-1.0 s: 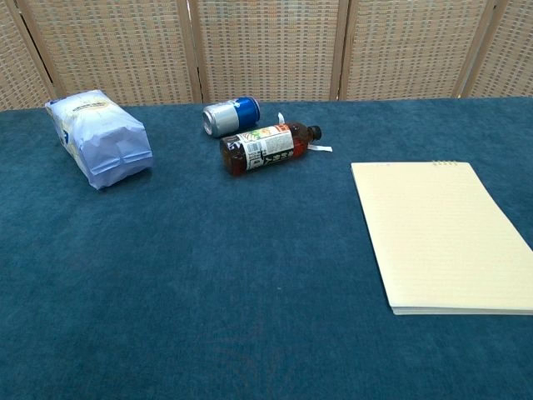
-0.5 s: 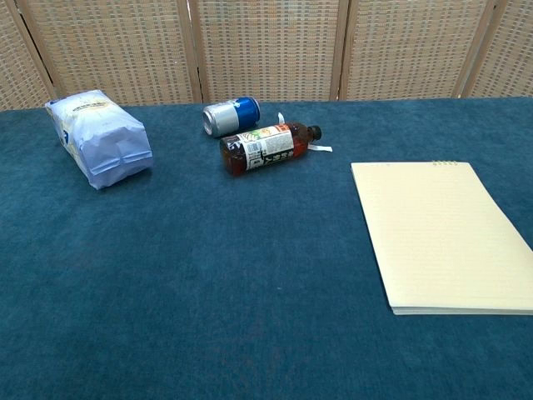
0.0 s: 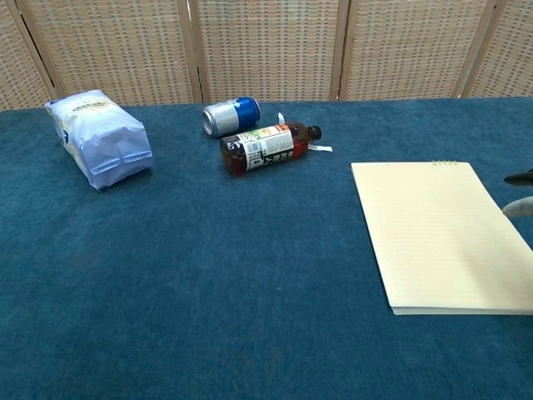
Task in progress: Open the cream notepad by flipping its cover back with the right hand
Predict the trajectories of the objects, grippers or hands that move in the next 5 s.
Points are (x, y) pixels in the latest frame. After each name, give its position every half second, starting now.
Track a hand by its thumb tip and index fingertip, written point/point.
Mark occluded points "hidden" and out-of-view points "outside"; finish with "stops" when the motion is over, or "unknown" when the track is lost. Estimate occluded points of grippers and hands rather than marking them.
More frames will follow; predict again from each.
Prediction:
cream notepad: (445, 236) (445, 236) (445, 236) (445, 236) (442, 231) (429, 215) (422, 209) (425, 226) (432, 258) (437, 294) (435, 270)
right hand: (531, 279)/(503, 212) (531, 303)/(482, 244) (527, 310)/(476, 254) (523, 312)/(476, 260) (518, 303)/(473, 252) (488, 258)/(449, 217) (465, 227)/(444, 206) (462, 222)/(453, 214) (488, 247)/(475, 232) (517, 276)/(502, 261) (482, 186)/(483, 160)

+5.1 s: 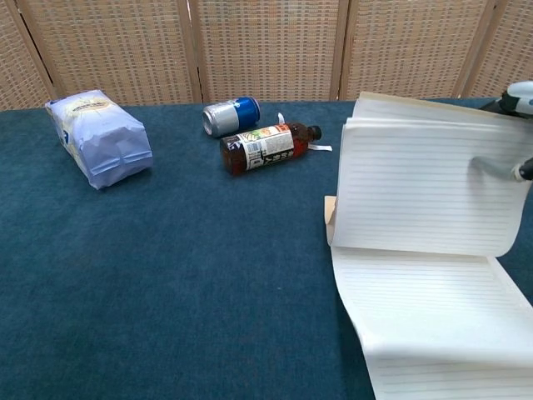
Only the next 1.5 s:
cream notepad: (434, 262) (430, 242) (426, 239) (420, 255)
right hand: (472, 162)/(476, 133) (461, 118)/(473, 97) (454, 107)/(463, 88) (438, 105)/(437, 52)

